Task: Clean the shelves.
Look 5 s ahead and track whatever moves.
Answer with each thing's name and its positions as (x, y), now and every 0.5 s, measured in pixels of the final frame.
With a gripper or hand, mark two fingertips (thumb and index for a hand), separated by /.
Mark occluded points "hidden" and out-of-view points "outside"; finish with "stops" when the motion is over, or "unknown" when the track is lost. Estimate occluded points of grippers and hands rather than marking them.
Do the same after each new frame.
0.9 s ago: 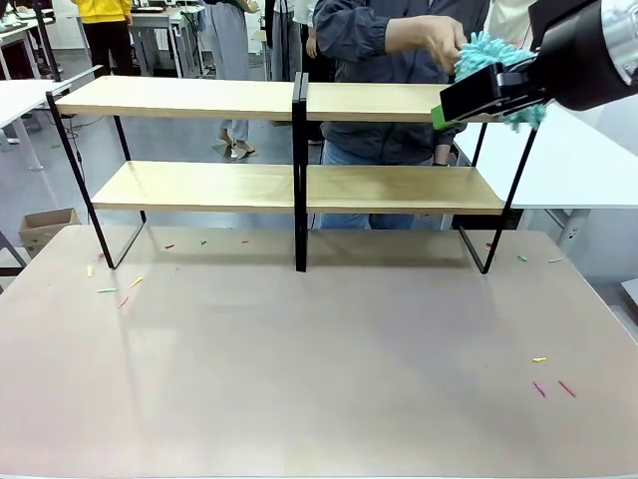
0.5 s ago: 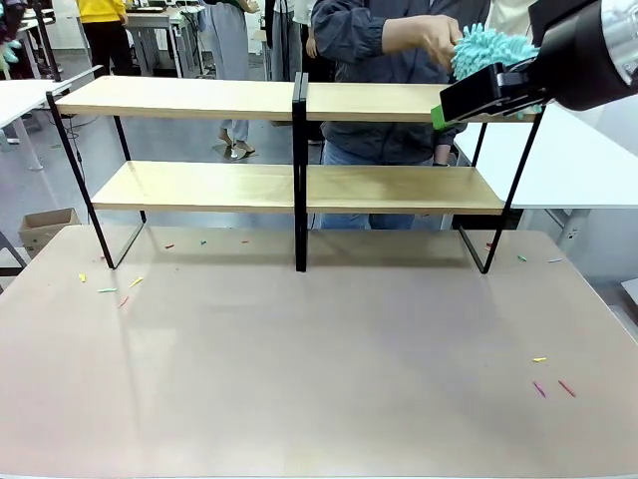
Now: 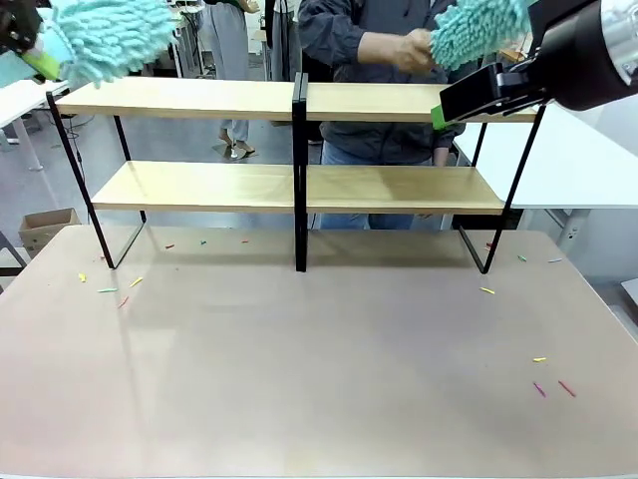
turquoise chenille duster: (88, 43) hidden hidden hidden hidden hidden hidden (65, 195) hidden (13, 30) (38, 87)
turquoise chenille duster: (471, 28) (372, 136) (303, 202) (288, 209) (276, 201) (239, 200) (195, 202) (168, 202) (214, 198) (259, 201) (285, 205)
small teal scrap: (203, 242) (203, 242) (203, 242) (203, 242) (203, 242) hidden hidden hidden (120, 242) stops
small red scrap: (245, 242) (245, 242) (245, 242) (245, 242) (245, 242) hidden hidden hidden (120, 237) stops
hand on the left: (435, 44)/(431, 60) (361, 131)/(355, 142) (301, 185)/(294, 195) (284, 211)/(279, 220) (266, 179)/(258, 190) (241, 166)/(236, 178) (215, 162)/(215, 175) (200, 159)/(203, 173) (224, 161)/(228, 174) (243, 170)/(248, 181) (282, 195)/(277, 206)
hand on the right: (426, 205)/(420, 217) (423, 206)/(417, 217) (416, 211)/(412, 222) (407, 217)/(408, 228) (409, 214)/(409, 227) (407, 213)/(406, 226) (404, 211)/(403, 224) (401, 210)/(400, 223) (398, 209)/(396, 222) (398, 210)/(396, 222) (402, 215)/(401, 227)
robot's left gripper: (54, 74)/(46, 78) outside outside outside outside outside outside outside outside outside outside

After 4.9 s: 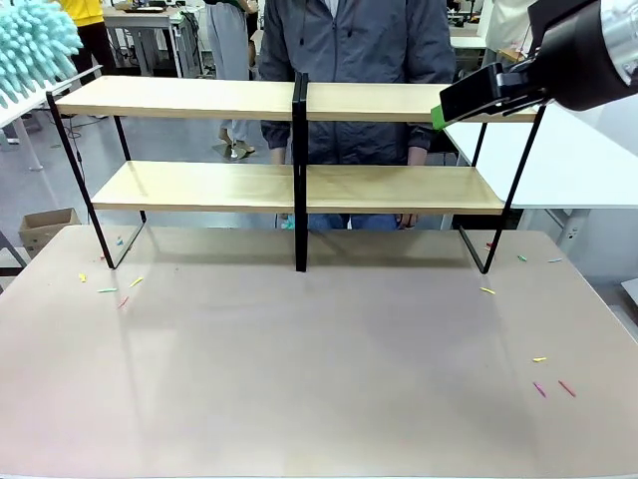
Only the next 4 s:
turquoise chenille duster: (25, 50) (90, 237) (142, 320) (137, 312) (142, 331) (148, 350) stops
turquoise chenille duster: (285, 205) hidden hidden (283, 207) (299, 205) (316, 204) (321, 204) stops
hand on the left: (282, 190)/(277, 201) (282, 218)/(276, 228) (286, 217)/(280, 227) (284, 208)/(279, 219) (299, 197)/(294, 209) (314, 187)/(309, 199) (319, 185)/(314, 197) stops
hand on the right: (401, 215)/(400, 227) (407, 217)/(408, 228) (410, 217)/(412, 228) (406, 213)/(402, 224) (413, 211)/(408, 222) (421, 209)/(414, 221) stops
robot's left gripper: outside outside (10, 313)/(17, 311) (7, 313)/(14, 311) (45, 300)/(50, 297) (39, 301)/(75, 279) (38, 266)/(71, 255) (44, 138)/(78, 182) (9, 70)/(42, 135)
robot's right gripper: (501, 110)/(439, 117) (498, 148)/(445, 141) (532, 247)/(510, 203) (529, 302)/(514, 255) (532, 289)/(517, 242) (533, 290)/(518, 243) (528, 272)/(514, 224) (519, 224)/(520, 162) (552, 181)/(570, 112)

